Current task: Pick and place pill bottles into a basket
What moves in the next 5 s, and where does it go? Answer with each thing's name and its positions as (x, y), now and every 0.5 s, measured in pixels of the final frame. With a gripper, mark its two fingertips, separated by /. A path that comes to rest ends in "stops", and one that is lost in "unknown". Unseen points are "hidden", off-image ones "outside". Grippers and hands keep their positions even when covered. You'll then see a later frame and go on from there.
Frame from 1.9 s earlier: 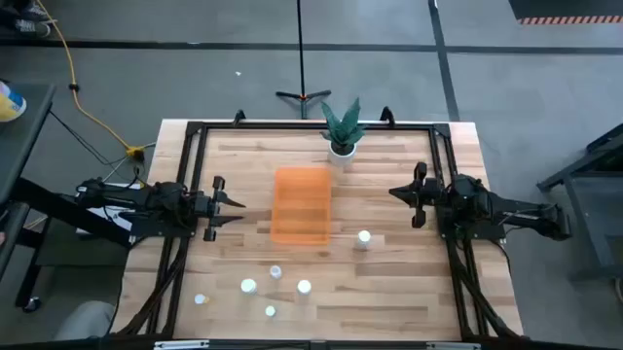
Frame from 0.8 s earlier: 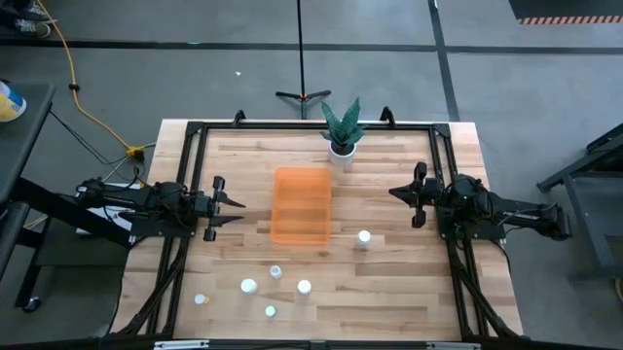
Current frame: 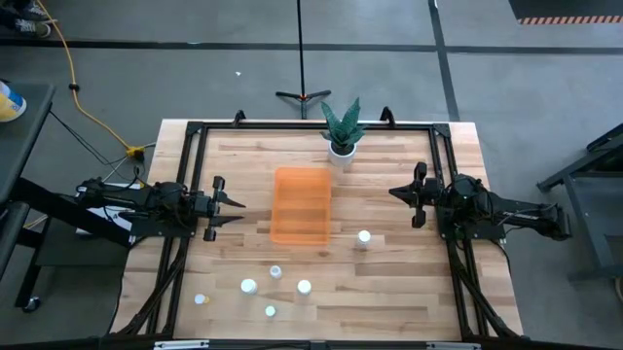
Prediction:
robot's right gripper: (389, 192)/(389, 191) (389, 192)/(389, 191) (389, 192)/(389, 191) (389, 192)/(389, 191) (389, 192)/(389, 191) (389, 192)/(389, 191) (390, 189)/(390, 189) (393, 182)/(393, 182) (387, 185)/(387, 174) (370, 188)/(369, 171) (358, 227)/(357, 210)

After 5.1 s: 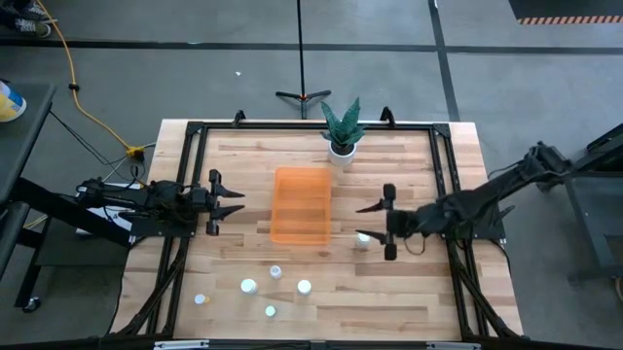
white pill bottle: (363, 239) (363, 239) (363, 239) (363, 239) (363, 239) (364, 239) (356, 235) (332, 220) (324, 221) (321, 226) (317, 230)
robot's right gripper: (356, 231)/(356, 214) (357, 245)/(358, 228) (354, 246)/(355, 227) (360, 246)/(362, 229) (362, 247)/(364, 230) (362, 243)/(364, 233) (354, 240)/(354, 230) (333, 224)/(332, 214) (316, 226)/(314, 216) (318, 233)/(315, 224) (318, 236)/(315, 227)

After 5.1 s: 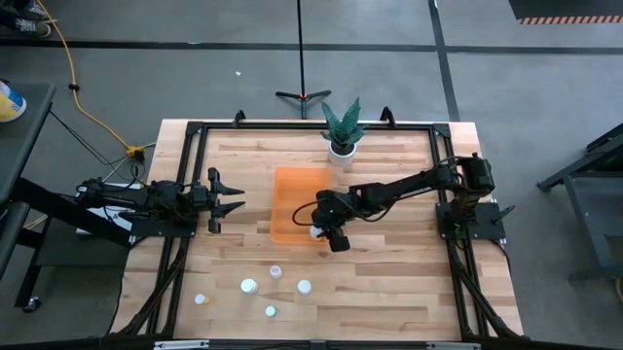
white pill bottle: (304, 288) (304, 288) (304, 288) (304, 288) (304, 288) (304, 287) (303, 286) (299, 279) (298, 248) (301, 212) (299, 209)
robot's right gripper: (317, 236)/(315, 226) (316, 233)/(313, 218) (317, 281)/(306, 268) (310, 292)/(299, 279) (308, 294)/(298, 281) (306, 293)/(297, 279) (305, 293)/(297, 281) (300, 287)/(295, 279) (297, 252)/(292, 243) (302, 212)/(300, 203) (297, 210)/(295, 202)

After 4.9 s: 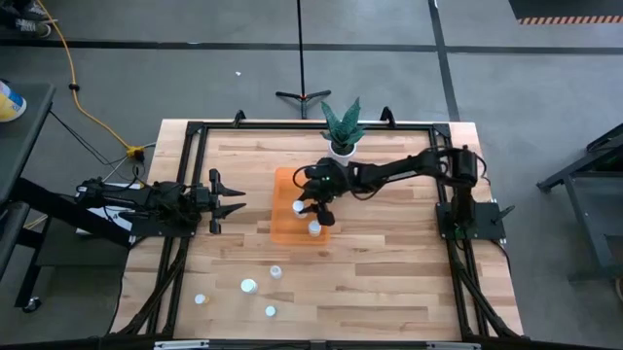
small white pill bottle: (275, 272) (275, 272) (275, 272) (275, 272) (275, 272) (275, 272) (275, 272) (281, 255) (286, 238) (290, 223) (292, 221)
robot's right gripper: (299, 211)/(297, 203) (294, 212)/(292, 204) (293, 209)/(291, 195) (288, 241)/(281, 225) (288, 270)/(280, 253) (277, 279)/(268, 264) (278, 280)/(269, 265) (275, 277)/(270, 269) (284, 260)/(279, 252) (287, 225)/(285, 217) (292, 223)/(289, 216)

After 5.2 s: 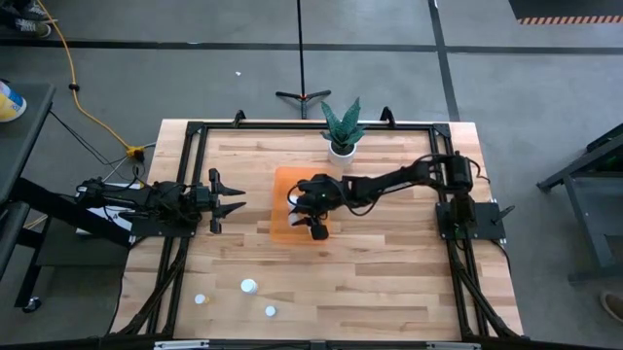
robot's left gripper: (245, 192)/(246, 204) (245, 192)/(246, 204) (245, 192)/(246, 204) (245, 192)/(246, 204) (245, 192)/(246, 204) (244, 191)/(244, 203) (237, 184)/(234, 209) (264, 205)/(261, 224) (239, 259)/(251, 268) (220, 275)/(238, 280) (248, 278)/(263, 285)
robot's right gripper: (292, 224)/(290, 217) (292, 227)/(289, 216) (319, 213)/(318, 205) (383, 196)/(383, 196) (392, 202)/(392, 202) (390, 203)/(390, 203) (390, 204)/(390, 203) (389, 201)/(389, 201) stops

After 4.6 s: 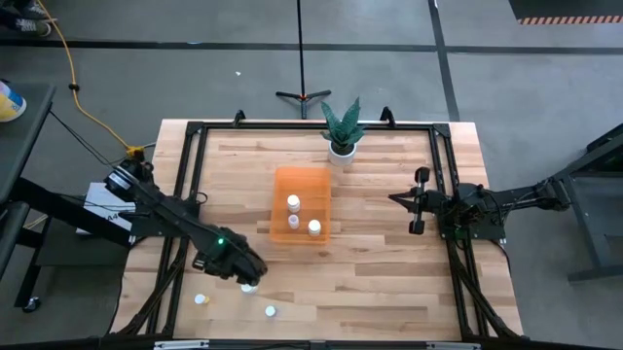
large white pill bottle: (249, 287) hidden hidden hidden hidden hidden hidden hidden hidden (290, 183) hidden
robot's left gripper: (224, 274)/(242, 280) (244, 278)/(260, 285) (241, 280)/(257, 287) (239, 281)/(255, 290) (239, 281)/(254, 291) (237, 280)/(252, 289) (243, 277)/(254, 284) (269, 229)/(279, 237) (282, 179)/(292, 185) (283, 179)/(292, 186) (285, 179)/(297, 187)

